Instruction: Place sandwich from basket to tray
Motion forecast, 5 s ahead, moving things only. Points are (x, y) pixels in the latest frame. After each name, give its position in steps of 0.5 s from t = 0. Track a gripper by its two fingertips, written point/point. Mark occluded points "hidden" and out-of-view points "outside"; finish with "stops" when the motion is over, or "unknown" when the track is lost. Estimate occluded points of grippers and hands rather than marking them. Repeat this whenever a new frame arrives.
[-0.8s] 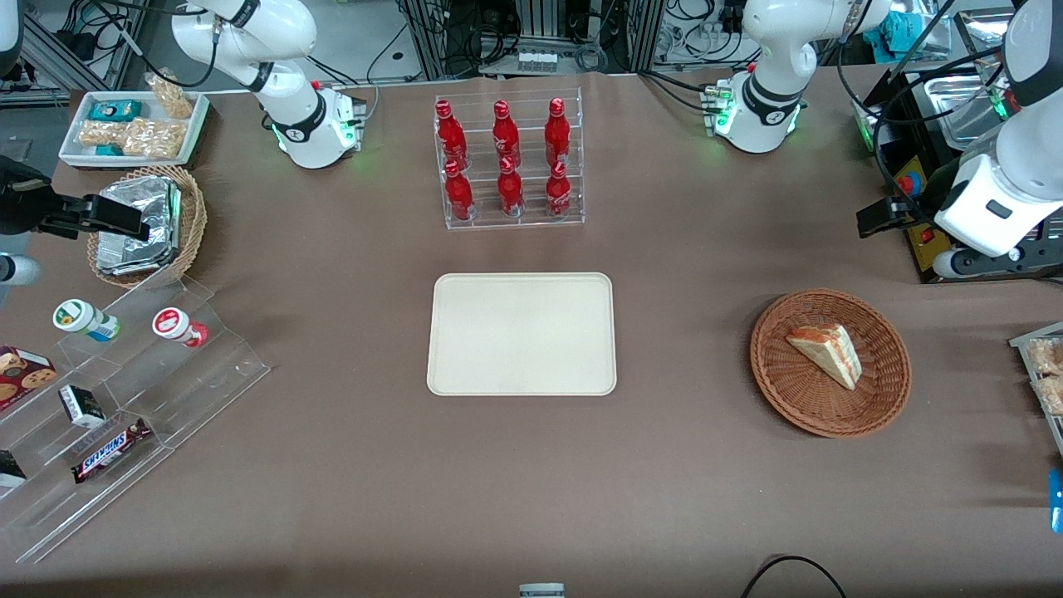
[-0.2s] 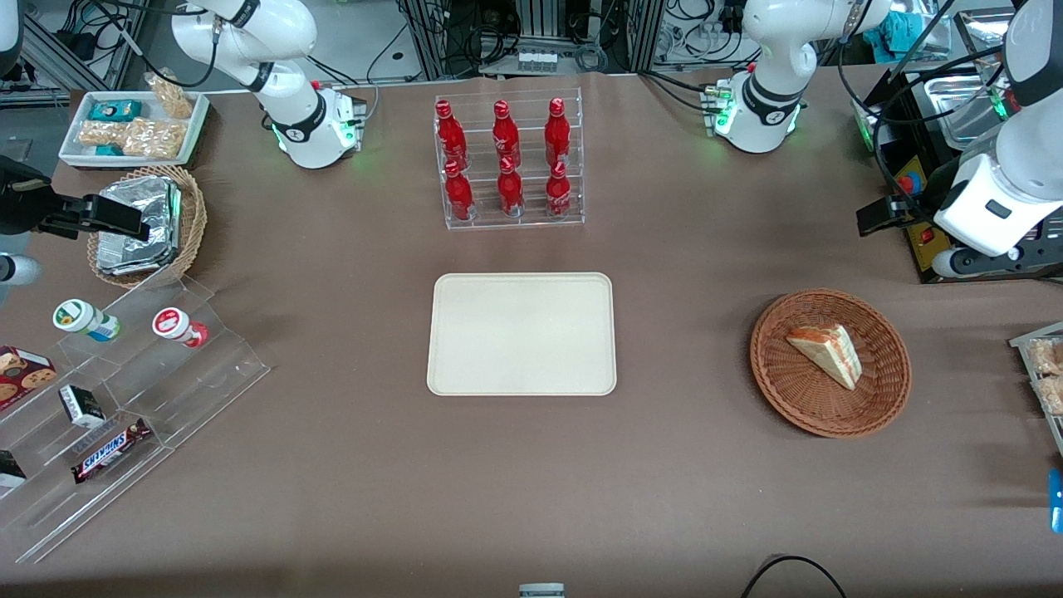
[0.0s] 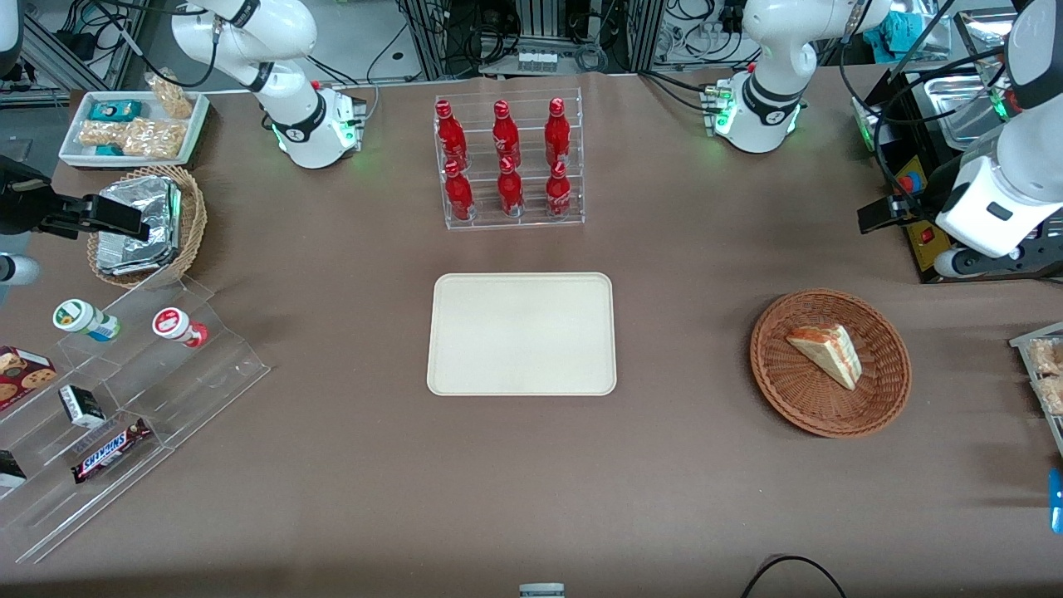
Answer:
triangular sandwich: (829, 354) (829, 354) (829, 354) (829, 354) (829, 354) (829, 354) (832, 357) (753, 346) (669, 334) (590, 326) (559, 321)
gripper: (864, 227)/(929, 215) (851, 267)/(908, 249) (842, 317)/(892, 298) (827, 343)/(868, 323) (808, 349)/(847, 330) (815, 350)/(846, 331) (825, 350)/(832, 345) (792, 341)/(801, 337) (677, 316)/(686, 314) (579, 302)/(588, 301) (540, 298)/(549, 297)

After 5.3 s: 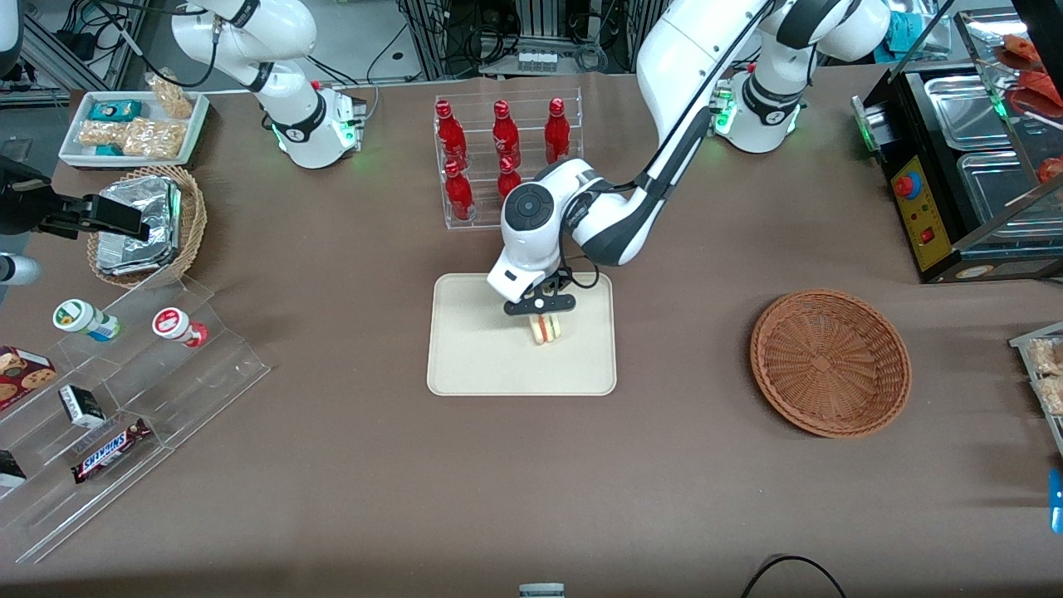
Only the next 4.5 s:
gripper: (533, 295)/(543, 294) (535, 298)/(549, 297) (522, 303)/(550, 300) (512, 307)/(556, 302) (557, 326)/(605, 315) (664, 294)/(719, 282) (787, 237)/(848, 227) (834, 198)/(898, 189) (836, 200)/(901, 191) (842, 214)/(908, 204)

